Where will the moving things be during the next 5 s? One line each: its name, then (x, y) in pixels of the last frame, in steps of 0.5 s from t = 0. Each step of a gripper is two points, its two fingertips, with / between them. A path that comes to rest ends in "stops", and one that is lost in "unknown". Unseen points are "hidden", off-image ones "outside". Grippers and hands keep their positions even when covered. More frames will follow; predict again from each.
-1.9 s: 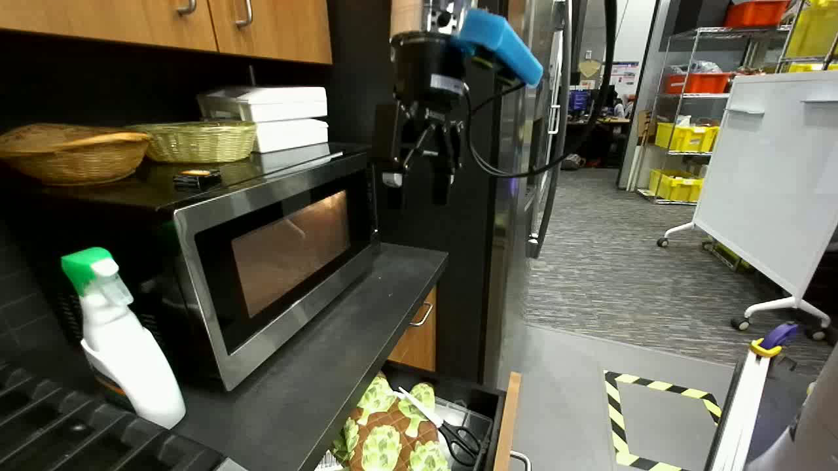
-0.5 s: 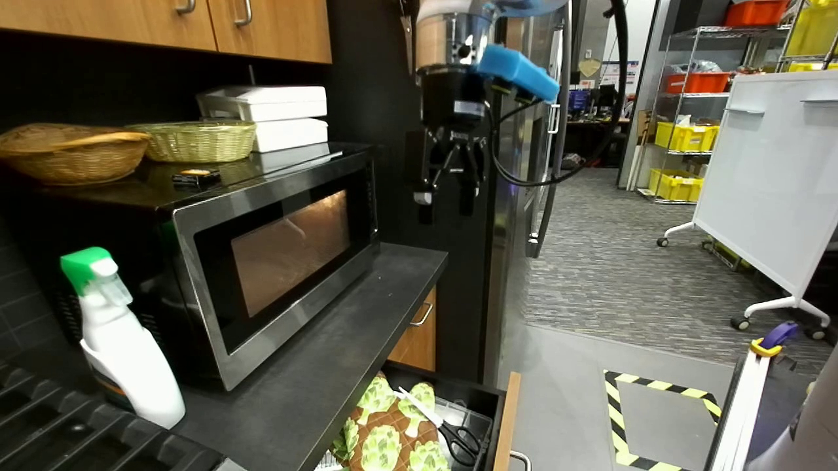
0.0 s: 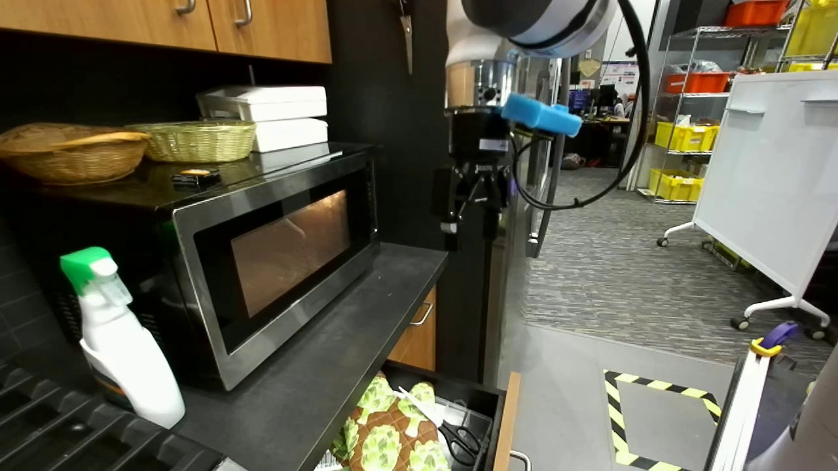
gripper: (489, 240)/(455, 251) (500, 251)/(467, 264) (513, 266)/(475, 278) (524, 277)/(479, 285) (528, 294)/(480, 299) (530, 323)/(479, 326) (522, 345)/(469, 342) (526, 386)/(470, 376) (537, 424)/(478, 410) (540, 435)/(480, 419) (543, 441)/(483, 425)

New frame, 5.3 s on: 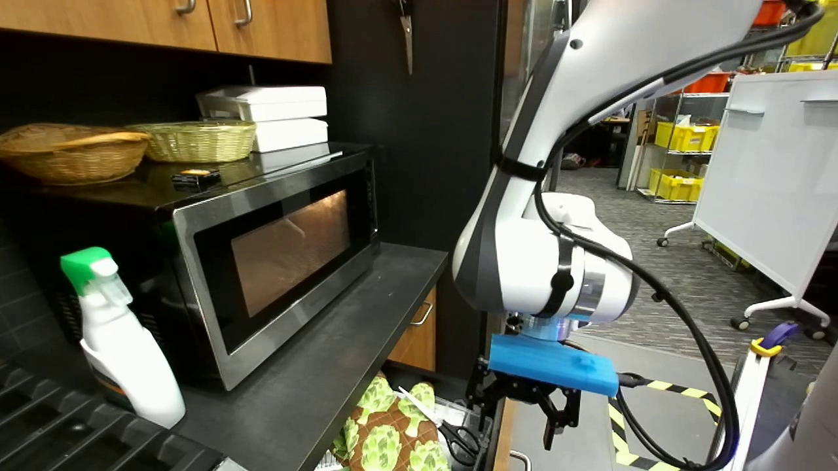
black drawer with wooden front: (429, 429) (429, 429) (429, 429) (426, 428) (420, 428) (415, 427) (410, 427) stops
artichoke-print oven mitt: (390, 432) (390, 432) (390, 432) (387, 431) (382, 430) (376, 430) (371, 429) stops
black-handled scissors: (446, 430) (446, 430) (446, 430) (441, 428) hidden hidden hidden hidden hidden (414, 421) (414, 421)
gripper: (544, 444)/(484, 429) (544, 457)/(483, 445) (526, 460)/(467, 452) (507, 461)/(449, 453) (485, 454)/(428, 446) (470, 449)/(415, 439) stops

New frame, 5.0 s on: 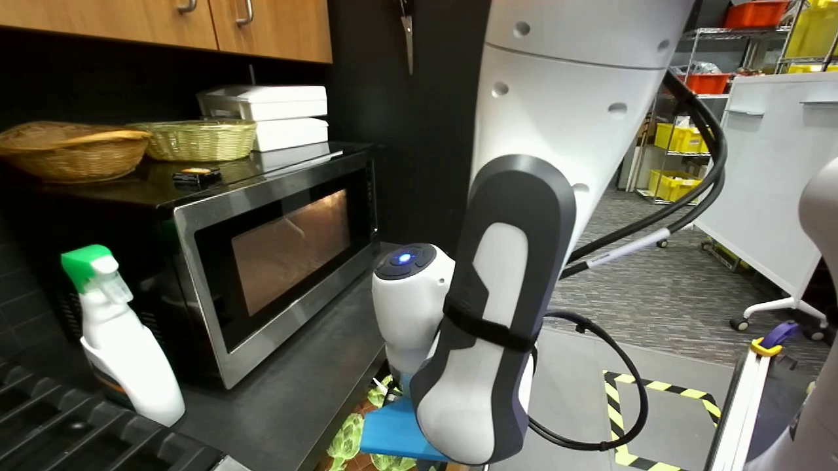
gripper: (467, 445)/(413, 439) (467, 445)/(413, 439) (462, 442)/(406, 436) (372, 427)/(308, 413) outside outside (505, 446)/outside (532, 413)/(475, 463) (507, 425)/(448, 465) (521, 441)/outside (536, 438)/outside

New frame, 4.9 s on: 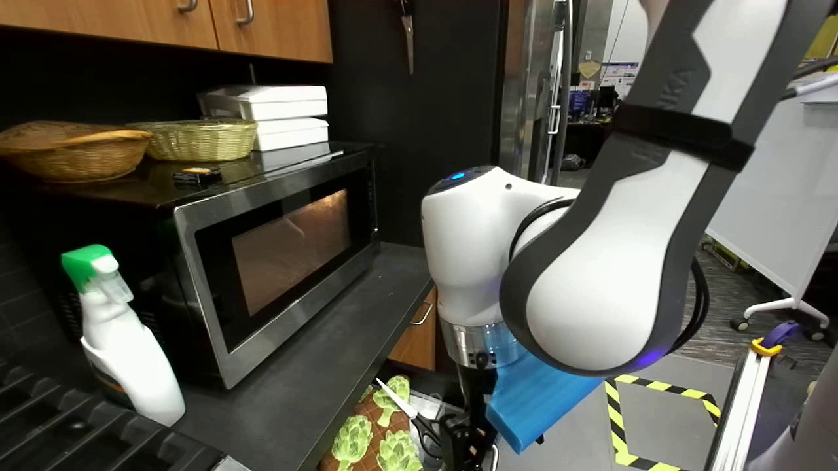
gripper: (533, 439)/outside (526, 415)/(479, 451) (529, 425)/(485, 462) (541, 446)/outside (538, 457)/outside (525, 461)/outside (520, 460)/outside stops

